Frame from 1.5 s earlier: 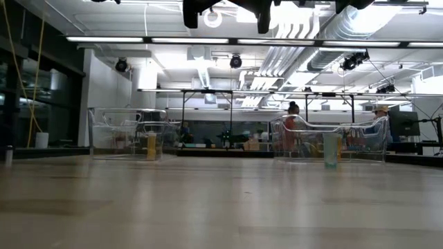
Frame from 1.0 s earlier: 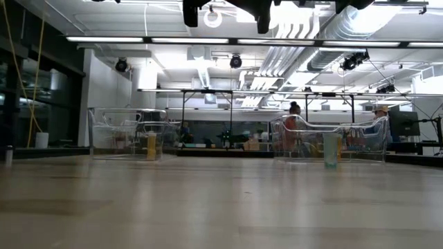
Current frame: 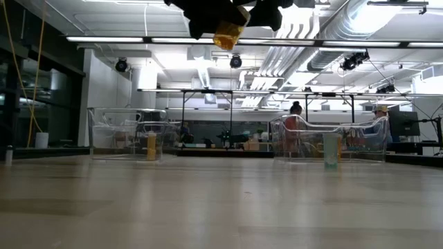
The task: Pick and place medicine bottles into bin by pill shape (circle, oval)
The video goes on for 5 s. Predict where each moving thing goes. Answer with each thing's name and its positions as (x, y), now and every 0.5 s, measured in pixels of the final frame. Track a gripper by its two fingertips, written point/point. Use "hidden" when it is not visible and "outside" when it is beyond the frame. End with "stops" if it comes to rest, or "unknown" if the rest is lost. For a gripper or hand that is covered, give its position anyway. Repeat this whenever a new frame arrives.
amber medicine bottle: (230, 28) (230, 28) (230, 28) (271, 44) (313, 67) (313, 111) (311, 137) (312, 144) (314, 146) stops
robot's left gripper: (240, 33)/(244, 25) (240, 32)/(244, 25) (240, 32)/(244, 25) (215, 12)/outside outside outside outside outside outside outside outside
robot's right gripper: (233, 6)/(235, 26) (232, 9)/(234, 25) (233, 12)/(234, 24) (262, 25)/(262, 34) (313, 54)/(317, 56) (302, 101)/(314, 103) (301, 131)/(315, 131) (302, 133)/(316, 133) (297, 124)/(316, 125) (285, 50)/(297, 63) outside

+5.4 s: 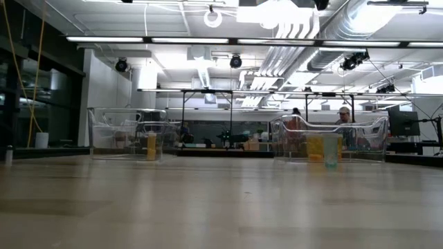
robot's left gripper: outside outside (136, 18)/outside (66, 54)/outside (42, 83)/outside (29, 116)/outside (14, 127)/outside (6, 132)/outside (13, 140)/outside (3, 136)/outside (158, 15)/(155, 9)
robot's right gripper: outside outside outside outside outside/(283, 1) outside/(286, 9) outside/(286, 11) stops

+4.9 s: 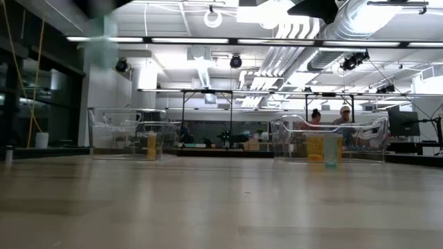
pale green medicine bottle: (102, 39) hidden hidden hidden (171, 41) (146, 117) (148, 140) (150, 146) stops
robot's left gripper: (131, 41)/(121, 33) outside outside outside (159, 37)/(161, 36) (144, 107)/(145, 107) (147, 130)/(148, 131) (148, 129)/(149, 131) (164, 61)/(169, 57) outside outside
robot's right gripper: outside/(287, 13) outside/(280, 6) outside outside outside/(262, 1) outside/(263, 4) outside/(263, 6) outside/(263, 6) outside/(263, 6) outside/(263, 5) outside/(264, 9)

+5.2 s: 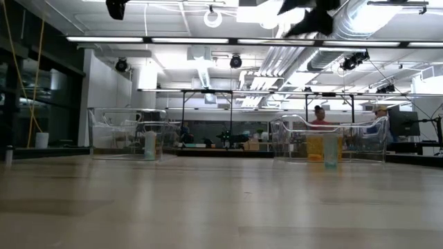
pale green medicine bottle: (331, 150) (331, 150) (331, 150) (331, 150) (300, 111) (262, 63) (244, 28) (244, 17) (236, 11) stops
robot's left gripper: outside outside outside outside outside (177, 15)/outside (220, 41)/(226, 21) (244, 32)/(253, 9) (246, 26)/(250, 13) (247, 23)/(249, 17) (227, 31)/(229, 26)
robot's right gripper: (274, 19)/(282, 37) (324, 110)/(343, 114) (318, 133)/(340, 138) (317, 144)/(333, 146) (314, 135)/(321, 136) (257, 55)/(262, 60) (242, 18)/(245, 26) (243, 5)/(244, 15) outside/(239, 7) outside/(239, 8) outside/(240, 6)

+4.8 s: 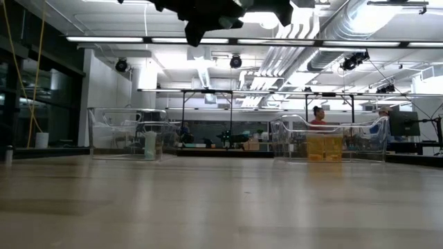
pale green medicine bottle: (233, 13) hidden hidden hidden hidden (141, 131) (138, 140) (138, 145) stops
robot's left gripper: (243, 27)/(245, 21) (193, 3)/outside outside outside (158, 9)/(161, 4) (139, 108)/(144, 107) (134, 134)/(140, 134) (133, 134)/(144, 133) (139, 71)/(148, 64) outside outside
robot's right gripper: outside/(240, 11) outside outside/(236, 5) outside stops

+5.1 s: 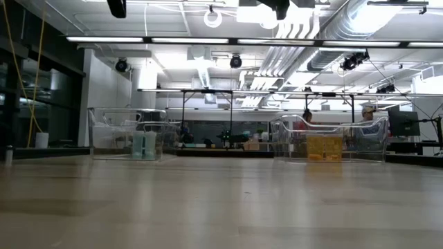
pale green medicine bottle: hidden hidden hidden hidden hidden hidden hidden (299, 13) (220, 1) hidden hidden
robot's right gripper: outside outside/(271, 27) (432, 31)/outside outside outside outside outside (314, 5)/(313, 15) outside outside (262, 23)/(266, 30)

